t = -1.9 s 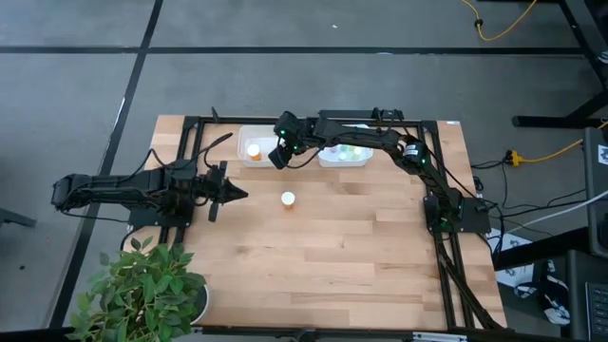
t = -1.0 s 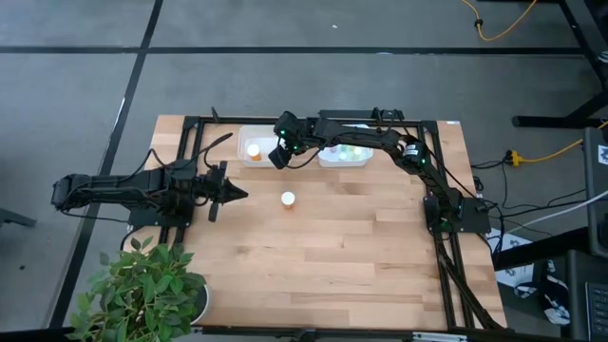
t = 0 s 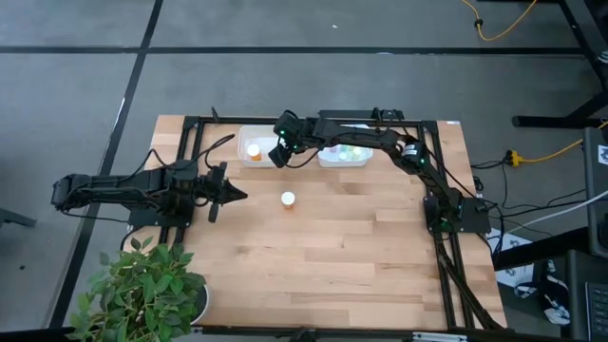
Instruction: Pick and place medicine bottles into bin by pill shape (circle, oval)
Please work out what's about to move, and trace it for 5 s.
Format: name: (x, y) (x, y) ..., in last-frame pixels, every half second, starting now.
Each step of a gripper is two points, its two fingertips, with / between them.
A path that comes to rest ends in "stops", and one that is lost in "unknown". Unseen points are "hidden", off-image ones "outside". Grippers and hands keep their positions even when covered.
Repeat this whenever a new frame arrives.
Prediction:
robot's left gripper: (248, 196)/(248, 196) (248, 196)/(248, 196) (248, 196)/(248, 196) (248, 196)/(248, 196) (248, 196)/(248, 196) (248, 196)/(248, 196) (251, 189)/(251, 189) (269, 169)/(269, 169) (292, 136)/(293, 136) (286, 141)/(295, 143) (276, 141)/(288, 143)
robot's right gripper: (279, 151)/(289, 143) (278, 151)/(287, 143) (278, 154)/(285, 143) (278, 154)/(284, 143) (278, 155)/(286, 142) (274, 150)/(284, 139) (294, 144)/(308, 137) (331, 149)/(347, 139) (383, 142)/(396, 131) (412, 154)/(425, 146) (415, 156)/(427, 146)

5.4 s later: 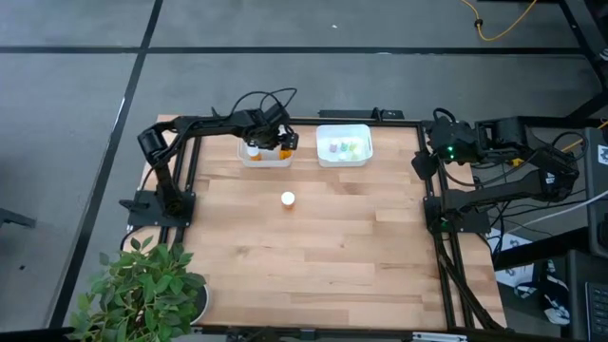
orange medicine bottle with white cap: (285, 150) (281, 151) (277, 151) (274, 149) (279, 151) (291, 163) (304, 174) (314, 188) (323, 212) (329, 226) (332, 227)
robot's left gripper: (276, 146)/(288, 148) (276, 151)/(287, 152) (270, 148)/(282, 150) (271, 147)/(279, 149) (272, 134)/(280, 137) (286, 137)/(294, 143) (302, 159)/(308, 167) (317, 177)/(322, 186) (325, 211)/(327, 222) (331, 219)/(332, 230) (341, 218)/(342, 229)

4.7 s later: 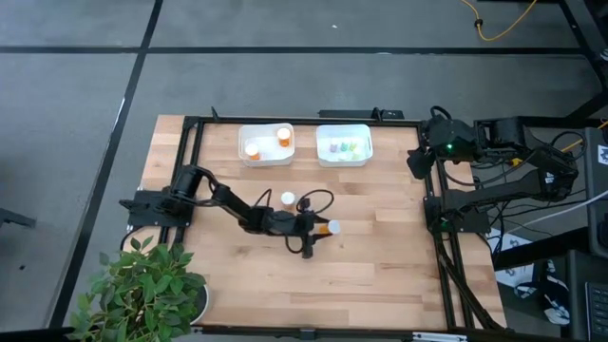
orange medicine bottle with white cap: (329, 228) (334, 226) (339, 223) (339, 221) (340, 219) (342, 218) (344, 217) (345, 218) (344, 224) (343, 232) (341, 240)
robot's left gripper: (332, 223)/(332, 233) (342, 218)/(344, 228) (341, 219)/(342, 229) (341, 217)/(342, 227) (340, 215)/(341, 225) (344, 215)/(346, 225) (346, 216)/(348, 226) (346, 211)/(348, 221) (346, 216)/(348, 229) (346, 223)/(348, 237) (345, 232)/(346, 247)

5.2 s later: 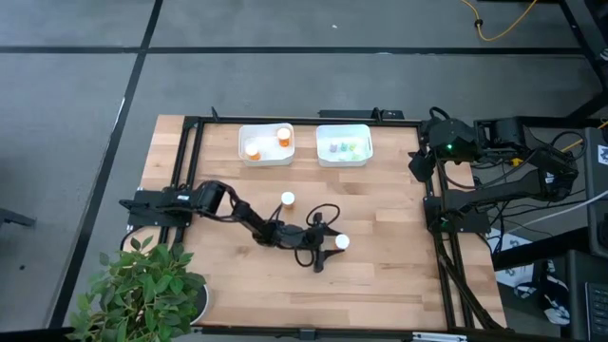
robot's left gripper: (344, 236)/(345, 250) (341, 239)/(343, 254) (335, 240)/(336, 254) (316, 229)/(317, 244) (280, 212)/(280, 226) (260, 206)/(260, 220) (258, 207)/(258, 221) stops
robot's right gripper: (409, 155)/(419, 143) (409, 155)/(419, 143) (408, 155)/(419, 143) (405, 162)/(416, 153) (375, 189)/(388, 184) (351, 254)/(365, 249) (352, 277)/(365, 271) (347, 272)/(365, 265) (338, 276)/(356, 268) (336, 264)/(354, 259) (334, 251)/(353, 246)

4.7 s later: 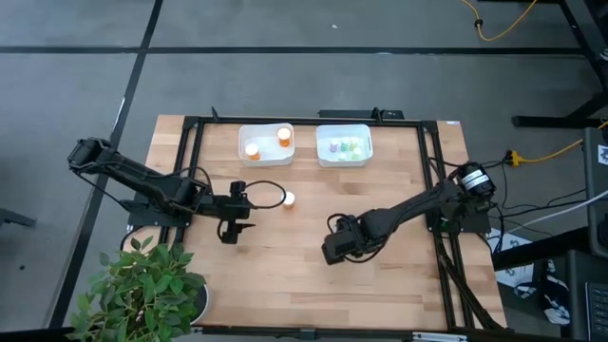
orange medicine bottle with white cap: hidden (342, 250) (342, 248) hidden hidden hidden hidden (300, 187) stops
robot's right gripper: (338, 258)/(356, 253) (333, 247)/(351, 242) (334, 248)/(349, 242) (334, 246)/(346, 242) (317, 219)/(328, 213) (305, 190)/(316, 186) (297, 187)/(307, 181) (297, 189)/(307, 183) (294, 189)/(305, 181) (291, 182)/(304, 176) (314, 163)/(324, 149)

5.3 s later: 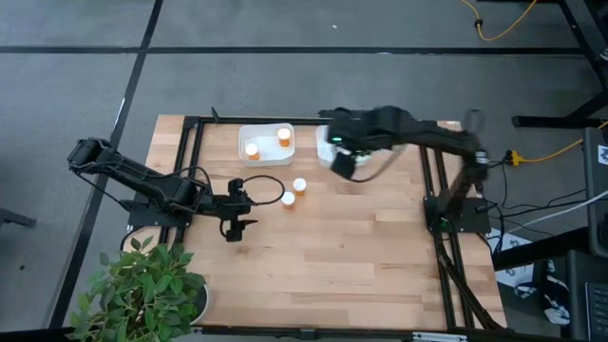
robot's left gripper: (258, 205)/(258, 220) (265, 202)/(266, 217) (275, 191)/(278, 205) (278, 187)/(281, 201) (281, 179)/(284, 192) (287, 181)/(290, 194) (294, 184)/(295, 197) (294, 184)/(295, 196) (292, 178)/(295, 189) (283, 173)/(290, 185) (286, 195)/(294, 206)
robot's right gripper: (340, 157)/(349, 141) (362, 182)/(365, 168) (382, 179)/(385, 164) (385, 181)/(390, 167) (382, 184)/(386, 169) (381, 180)/(386, 164) (379, 187)/(383, 169) stops

